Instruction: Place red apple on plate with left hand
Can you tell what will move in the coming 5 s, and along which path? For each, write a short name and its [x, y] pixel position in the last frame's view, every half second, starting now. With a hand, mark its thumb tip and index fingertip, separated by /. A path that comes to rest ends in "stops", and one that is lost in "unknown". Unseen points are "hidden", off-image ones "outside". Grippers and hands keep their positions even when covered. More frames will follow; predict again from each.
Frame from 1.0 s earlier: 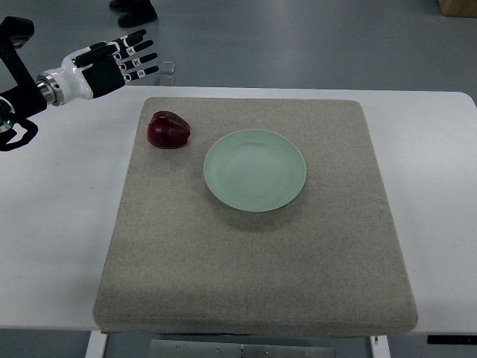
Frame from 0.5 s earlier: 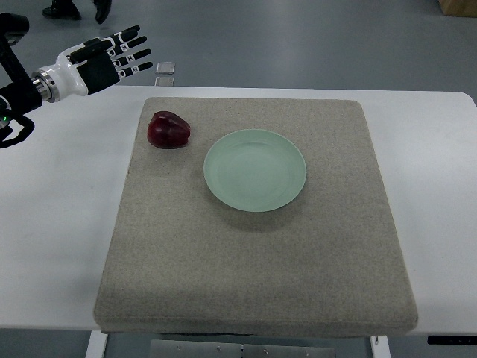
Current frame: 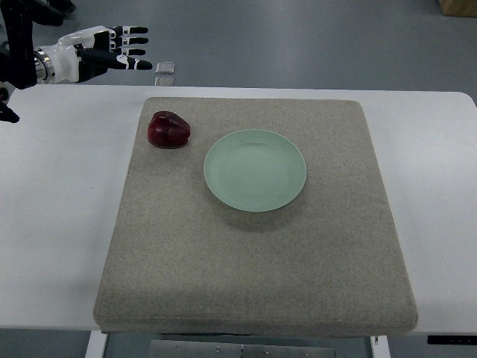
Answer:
dark red apple: [168, 130] [168, 130] [168, 130] [171, 129] [181, 126] [191, 123] [229, 145] [249, 162] [250, 167] stops
black and white robot hand: [151, 66]/[147, 30] [153, 126]/[174, 76] [152, 147]/[182, 101] [158, 151]/[185, 106] [170, 149]/[198, 109] [183, 147]/[211, 111] [218, 168]/[250, 135] [236, 184]/[272, 150] [233, 188]/[277, 147] [219, 135]/[249, 79] [171, 55]/[172, 10]

